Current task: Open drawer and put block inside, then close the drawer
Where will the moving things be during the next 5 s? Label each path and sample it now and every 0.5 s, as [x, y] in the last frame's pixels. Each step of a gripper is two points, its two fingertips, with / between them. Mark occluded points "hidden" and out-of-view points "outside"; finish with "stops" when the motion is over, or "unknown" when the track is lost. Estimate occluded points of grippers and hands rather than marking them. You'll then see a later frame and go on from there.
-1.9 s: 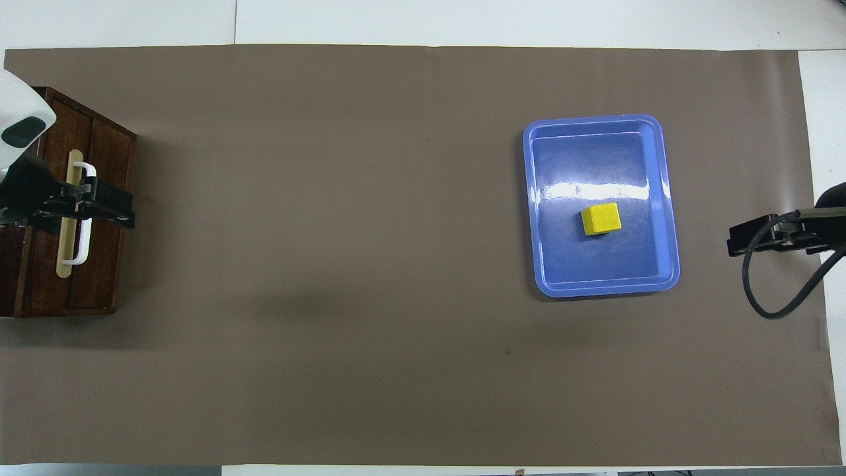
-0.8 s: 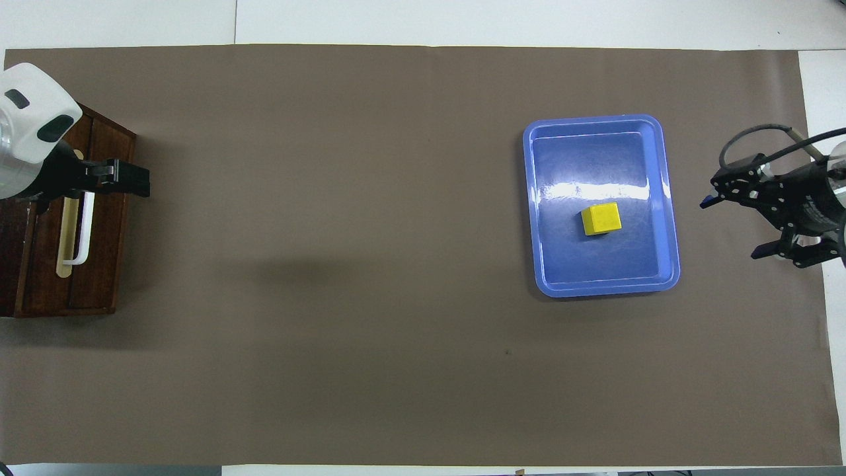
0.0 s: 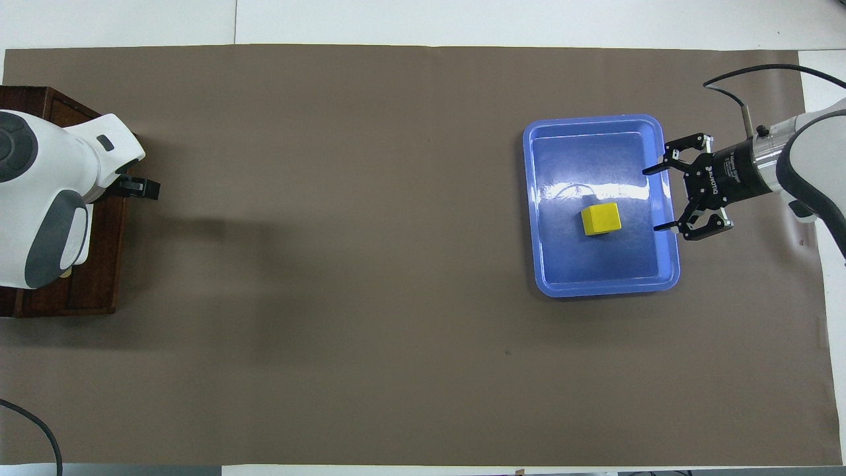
yellow block: [601, 219] [601, 219] [601, 219] [601, 219] [601, 219] [601, 219] [595, 217] [540, 213] [486, 223] [428, 236] [376, 242]
wooden drawer with white handle: [55, 205] [57, 205] [77, 203] [120, 202] stops
robot's left gripper: [144, 186]/[85, 177] [142, 190]/[83, 180] [208, 175]/[153, 175] [269, 169]/[216, 172] [267, 170]/[214, 173] [249, 160]/[193, 165] [250, 147]/[193, 161] [260, 127]/[220, 170] [271, 128]/[264, 185] [315, 170]/[320, 225] [327, 208]/[336, 261]
robot's right gripper: [656, 225]/[645, 174] [639, 240]/[631, 192] [632, 239]/[626, 192] [621, 238]/[614, 192] [616, 240]/[609, 195] [612, 238]/[605, 202] [608, 232]/[601, 205] [557, 221]/[549, 192] [474, 243]/[464, 213] [407, 263]/[396, 232] [388, 257]/[381, 226]

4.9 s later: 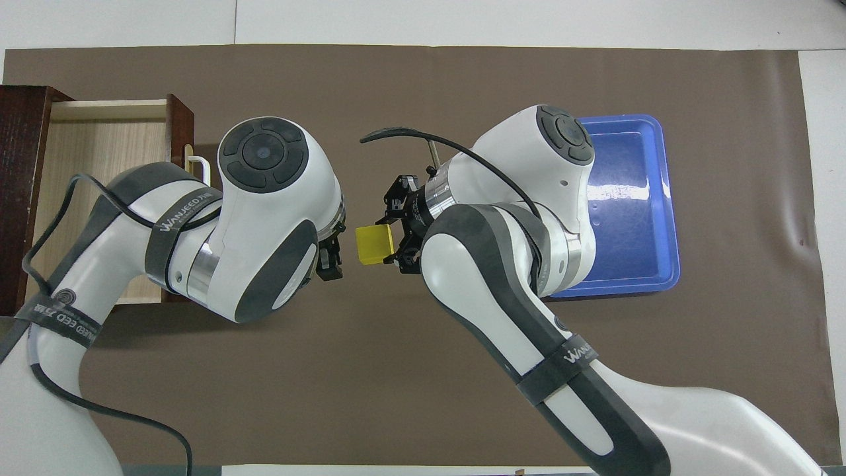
yellow block: [375, 243] [376, 239] [377, 235] [377, 233] [379, 234] [374, 235] [273, 221] [148, 206] [102, 210] [117, 216] [122, 220]
robot's left gripper: [324, 202]/[333, 255] [347, 207]/[357, 261] [357, 207]/[367, 260] [362, 213]/[369, 252] [363, 214]/[368, 247] [366, 217]/[371, 249] [279, 195]/[281, 229] [124, 183]/[125, 219] [89, 187]/[88, 222] [108, 197]/[107, 229] [101, 168]/[99, 226]
robot's right gripper: [388, 258]/[380, 227] [386, 252]/[382, 221] [386, 251]/[382, 219] [385, 248]/[382, 217] [385, 248]/[382, 215] [403, 241]/[400, 186] [494, 222]/[481, 167] [625, 228]/[581, 185] [757, 217]/[690, 199] [780, 209]/[709, 207] [777, 207]/[707, 211]

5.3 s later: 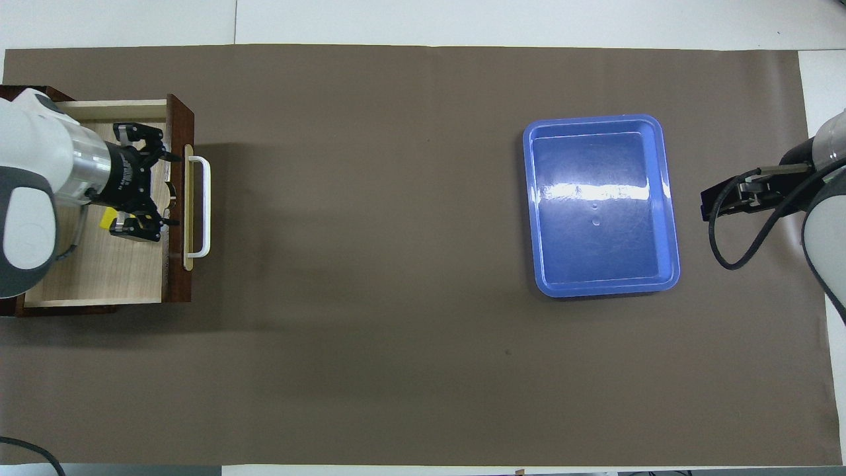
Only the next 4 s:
wooden drawer with white handle: [114, 201] [112, 203] [95, 206] [65, 205] [55, 205] stops
robot's left gripper: [175, 158]/[173, 216] [188, 168]/[184, 221] [157, 166]/[153, 220] [74, 171]/[72, 225] [72, 172]/[58, 226] [86, 207]/[30, 251] [130, 232]/[63, 252] [132, 227]/[63, 239] [125, 217]/[54, 226]

